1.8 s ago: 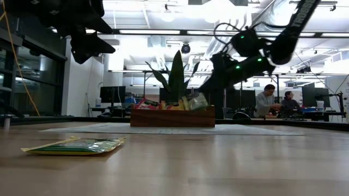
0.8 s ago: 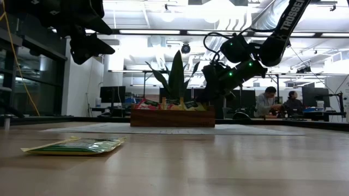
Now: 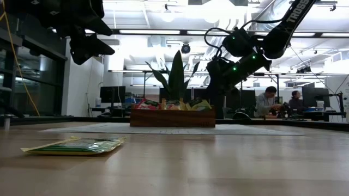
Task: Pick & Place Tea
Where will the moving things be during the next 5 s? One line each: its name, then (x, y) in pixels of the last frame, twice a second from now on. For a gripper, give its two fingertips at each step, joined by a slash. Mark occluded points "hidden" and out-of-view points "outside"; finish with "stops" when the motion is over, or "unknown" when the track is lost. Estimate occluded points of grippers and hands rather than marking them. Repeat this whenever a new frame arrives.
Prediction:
robot's left gripper: (114, 51)/(111, 33) (114, 51)/(112, 33) (114, 51)/(112, 33) (114, 51)/(112, 33) (113, 53)/(111, 35) (101, 72)/(99, 55) (74, 88)/(70, 66) (77, 108)/(72, 78) (77, 137)/(67, 132) (59, 172)/(42, 177) (61, 172)/(46, 179)
robot's right gripper: (201, 98)/(201, 98) (200, 96)/(200, 96) (199, 99)/(199, 99) (199, 99)/(200, 100) (197, 87)/(201, 90) (195, 62)/(197, 69) (196, 48)/(198, 57) (189, 59)/(191, 69) (189, 55)/(190, 66) (189, 52)/(190, 65) (150, 72)/(155, 93)

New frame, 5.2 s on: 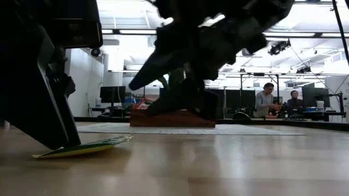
green and yellow tea packet: (84, 147) (87, 146) (90, 145) (91, 144) (91, 140) (91, 135) (91, 135) (91, 135) (92, 134) (138, 122) (180, 83)
robot's left gripper: (61, 172)/(46, 179) (70, 167)/(56, 176) (75, 164)/(58, 176) (78, 161)/(63, 173) (79, 161)/(64, 173) (76, 163)/(60, 175) (72, 166)/(54, 178) (72, 166)/(53, 178) (68, 169)/(47, 181) (63, 140)/(46, 147) (75, 111)/(65, 114)
robot's right gripper: (136, 85)/(147, 110) (138, 99)/(156, 125) (131, 117)/(151, 143) (132, 115)/(152, 143) (118, 124)/(139, 153) (91, 136)/(115, 162) (107, 134)/(126, 157) (118, 141)/(127, 152) (124, 138)/(125, 138) (161, 124)/(161, 124) (179, 66)/(179, 66)

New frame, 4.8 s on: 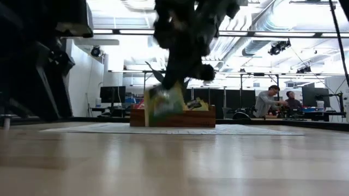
green and yellow tea packet: (165, 103) (202, 53) (195, 59) (193, 72) (201, 83) (197, 92) (197, 99) (197, 106) stops
robot's left gripper: (68, 119)/(55, 122) (91, 103)/(84, 101) (88, 76)/(82, 61) (83, 40)/(74, 20) (79, 21)/outside (78, 14)/outside (78, 14)/outside (77, 15)/outside (75, 15)/outside (80, 25)/(69, 3) (86, 40)/(80, 22)
robot's right gripper: (166, 90)/(166, 91) (202, 46)/(202, 46) (205, 43)/(205, 43) (197, 65)/(197, 65) (204, 76)/(204, 76) (202, 84)/(202, 84) (201, 99)/(201, 99) (201, 100)/(201, 100) (201, 98)/(201, 101) (209, 56)/(211, 63) (237, 9)/(237, 9)

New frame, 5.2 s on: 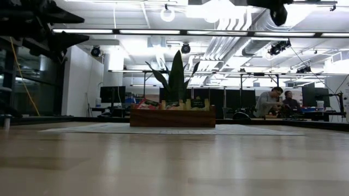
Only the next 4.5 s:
robot's left gripper: (88, 38)/(84, 22) (86, 34)/(76, 20) (90, 42)/(82, 30) (90, 45)/(81, 33) (90, 50)/(81, 40) (90, 50)/(81, 40) (91, 51)/(83, 42) stops
robot's right gripper: (245, 3)/(245, 3) (260, 12)/(260, 12) (270, 2)/(270, 2) (260, 20)/(260, 20) (256, 53)/(256, 53) (268, 42)/(268, 42) (269, 52)/(269, 52) stops

